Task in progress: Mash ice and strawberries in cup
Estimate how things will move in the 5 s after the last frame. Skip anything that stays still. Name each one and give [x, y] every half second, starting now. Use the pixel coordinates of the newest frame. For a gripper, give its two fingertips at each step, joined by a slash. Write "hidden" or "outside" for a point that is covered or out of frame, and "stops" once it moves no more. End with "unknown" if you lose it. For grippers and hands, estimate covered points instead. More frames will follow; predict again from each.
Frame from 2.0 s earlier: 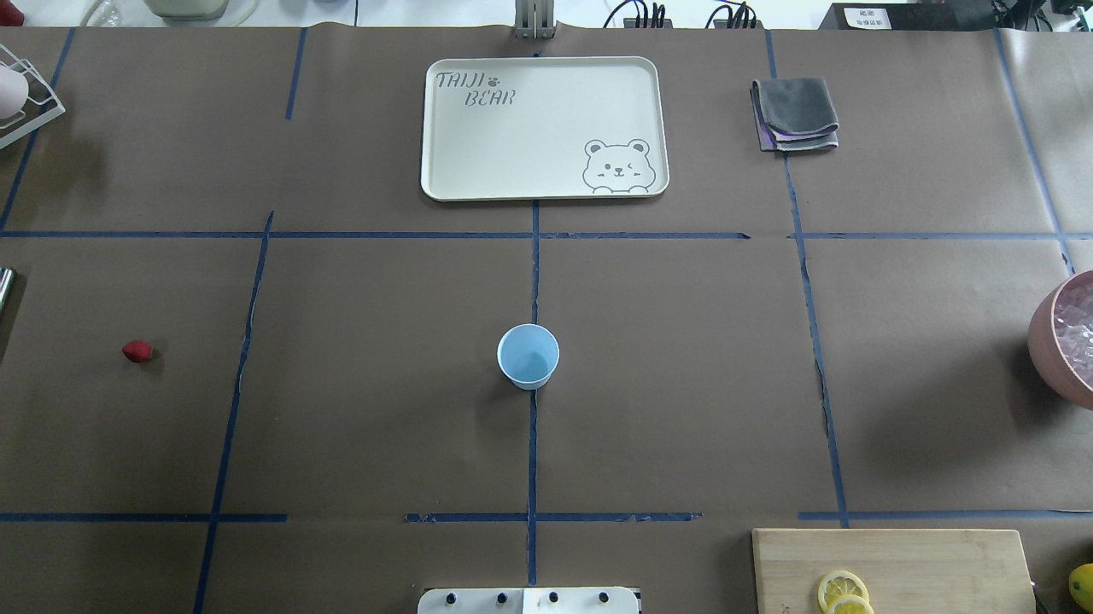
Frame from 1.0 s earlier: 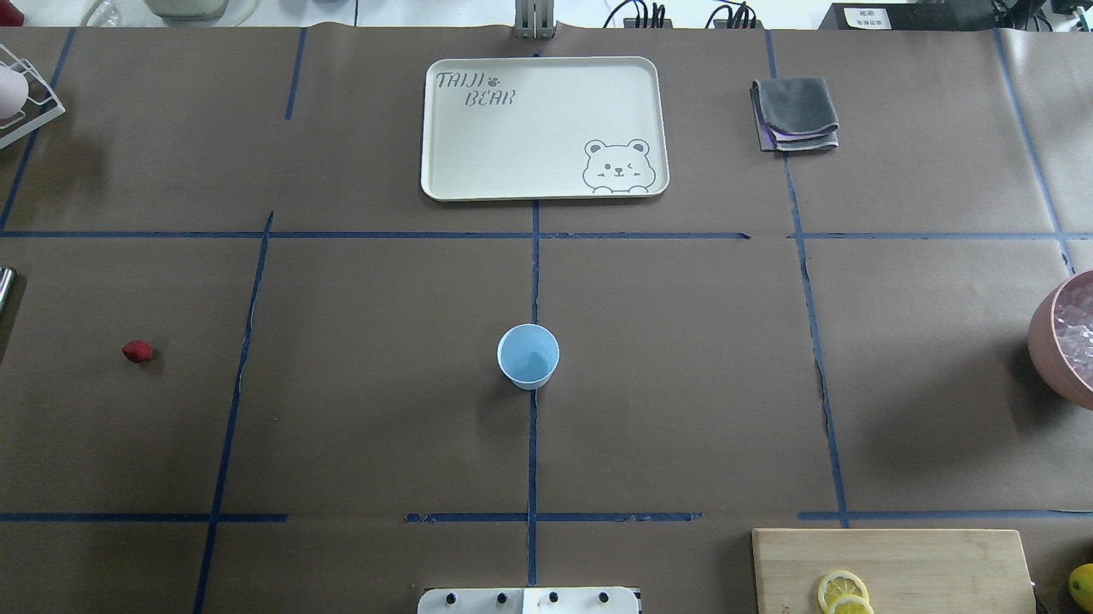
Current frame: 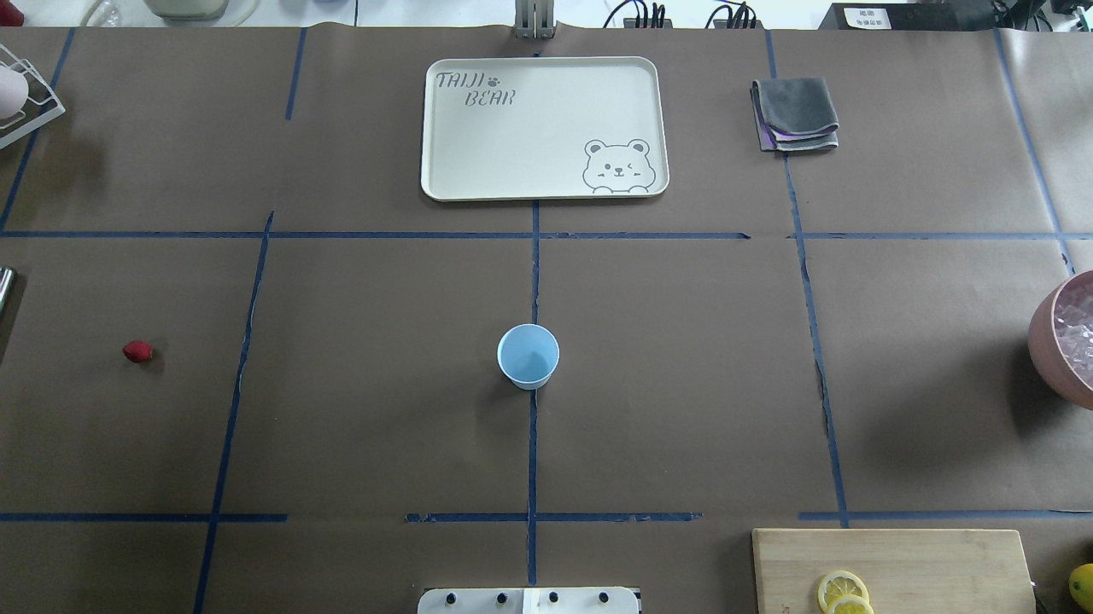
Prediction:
robot's right gripper: outside [1090, 322]/outside [1090, 347]/outside outside [1091, 358]/outside outside outside [1088, 342]/outside [958, 279]/[976, 289] [710, 305]/[727, 317] [542, 363]/[559, 374]

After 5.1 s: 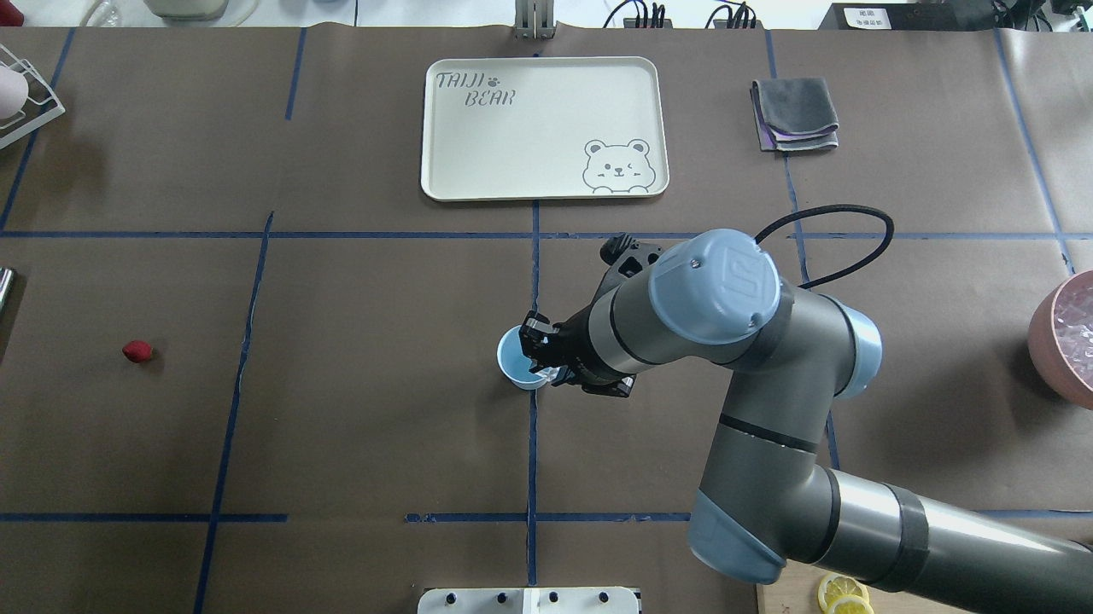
clear ice cube: [546, 373] [528, 374] [528, 365] stops
robot's right gripper: [535, 367]/[553, 377] [517, 360]/[535, 370] [518, 352]/[535, 362] [507, 335]/[558, 364] [637, 266]/[686, 296] [844, 269]/[899, 284] [1024, 288]/[1083, 280] [1078, 310]/outside [1080, 329]/outside [1083, 336]/outside [1091, 336]/outside

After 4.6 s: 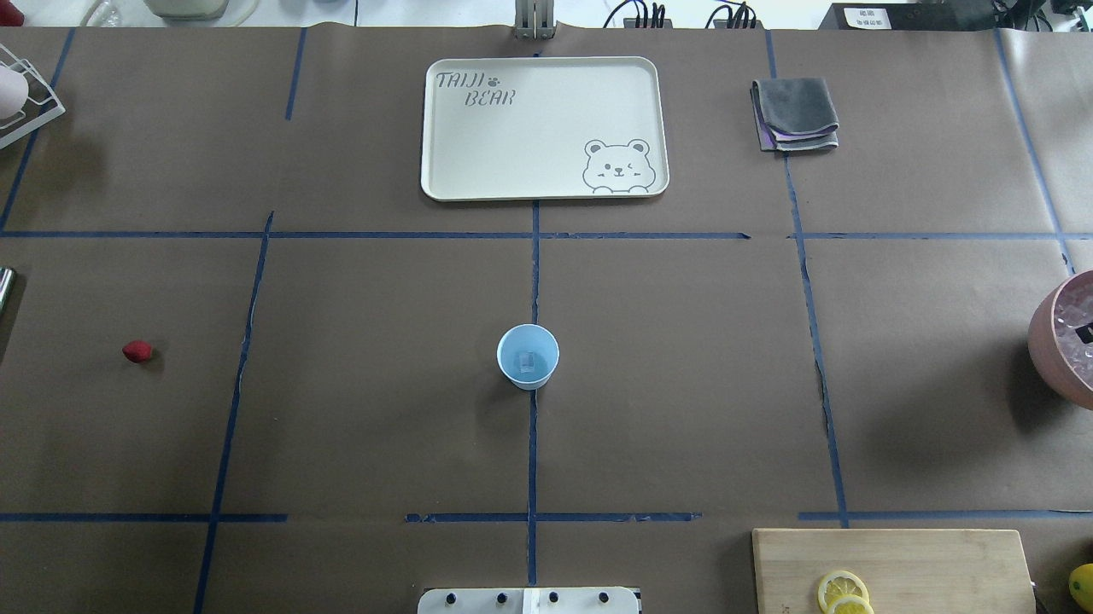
clear ice cube: hidden hidden hidden [1049, 261] [864, 242] [610, 303] hidden hidden [535, 365] stops
robot's right gripper: [1084, 337]/outside [1091, 337]/outside outside [1059, 281]/[1074, 277] [855, 248]/[871, 251] [602, 310]/[619, 316] [510, 349]/[527, 356] [511, 354]/[528, 360] [501, 344]/[552, 362] [600, 308]/[666, 326] [838, 270]/[905, 272]

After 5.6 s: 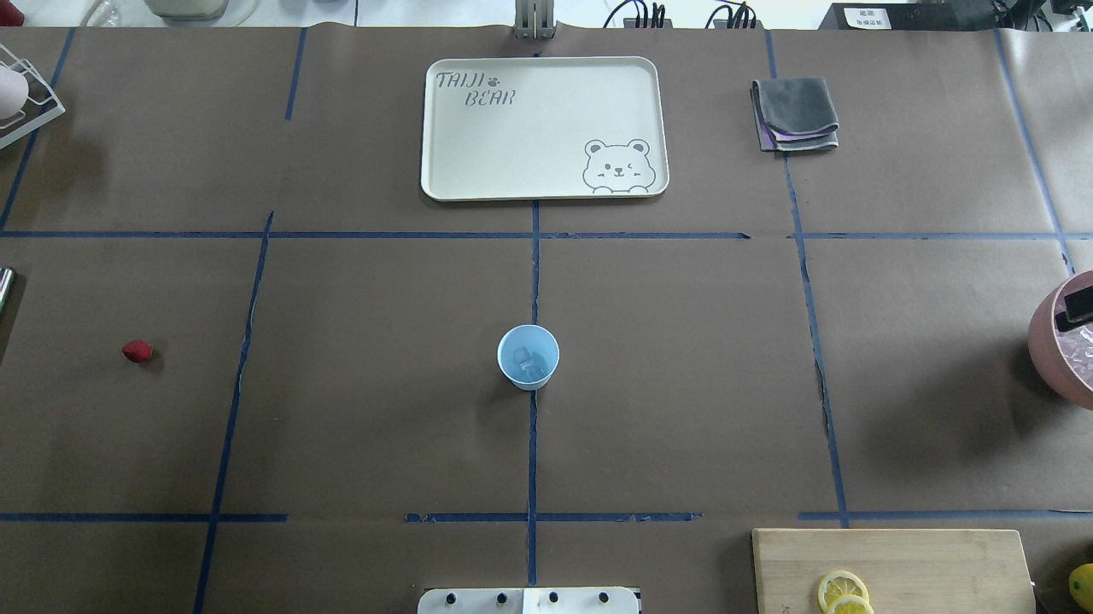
clear ice cube: hidden hidden hidden hidden hidden hidden hidden [1057, 281] [823, 280] [582, 340] [518, 358]
robot's right gripper: [1059, 324]/outside outside outside outside outside outside outside [1048, 280]/[1067, 289] [808, 267]/[825, 278] [573, 335]/[590, 346] [500, 350]/[516, 361]

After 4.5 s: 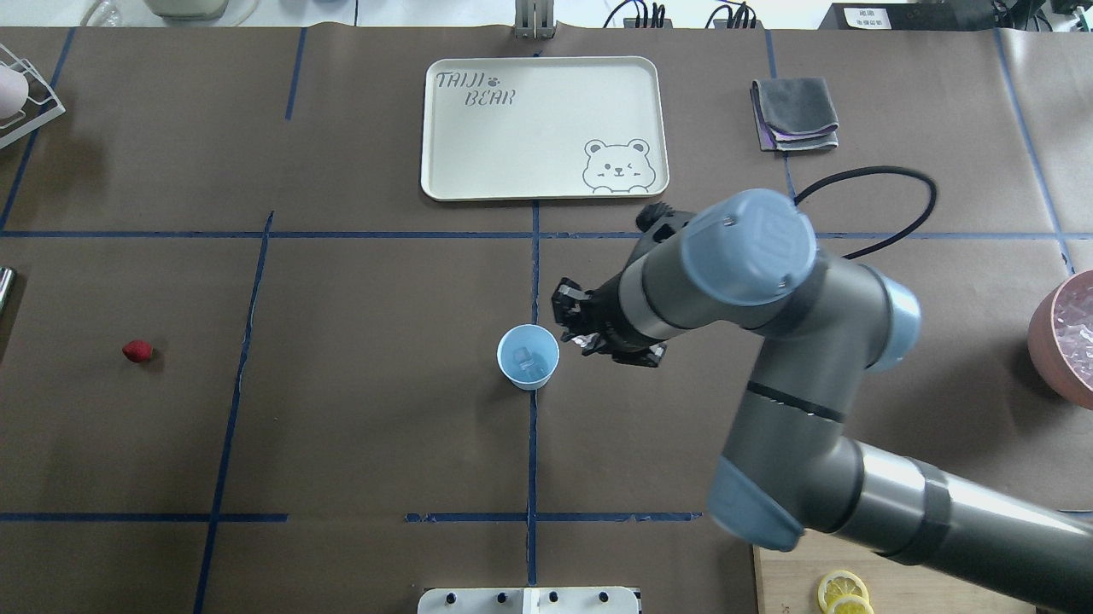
clear ice cube: [579, 341] [517, 358] stops
robot's left gripper: outside outside outside outside outside [12, 309]/[76, 307] [96, 327]/[157, 325] [118, 340]/[177, 337] [118, 349]/[176, 346] [142, 351]/[166, 350] [217, 322]/[236, 319]
robot's right gripper: [571, 336]/[588, 347] [499, 350]/[516, 361] [507, 348]/[524, 360] [503, 328]/[553, 362] [601, 273]/[662, 313] [781, 245]/[846, 276] [944, 229]/[1012, 250] [966, 227]/[1034, 246] stops

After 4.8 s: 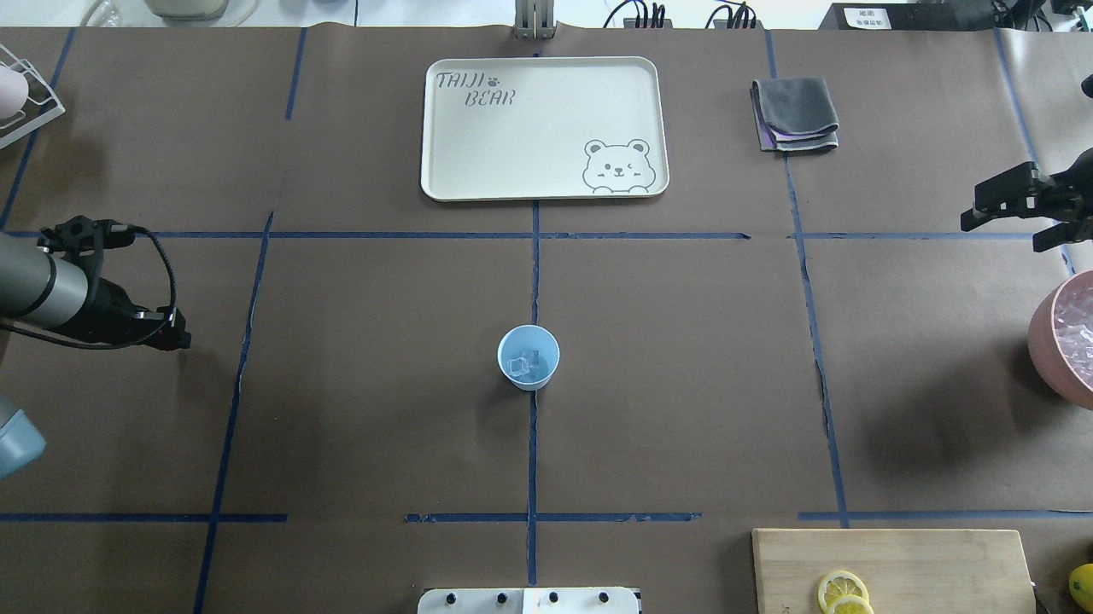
red strawberry: hidden hidden hidden [512, 345] [523, 349] [534, 353] stops
robot's left gripper: [168, 342]/[187, 341] [328, 297]/[347, 291] [481, 331]/[500, 325] [515, 344]/[535, 338] [506, 349]/[551, 338] [425, 292]/[479, 274] [202, 242]/[254, 241] [13, 272]/[70, 283] outside/[10, 293] outside/[7, 296] outside/[13, 300]
robot's right gripper: [965, 226]/[1032, 244] [969, 221]/[1036, 240] [971, 221]/[1038, 241] [972, 221]/[1039, 241] [972, 221]/[1040, 241] [978, 220]/[1046, 240] [1017, 212]/[1085, 228] [1039, 209]/outside stops

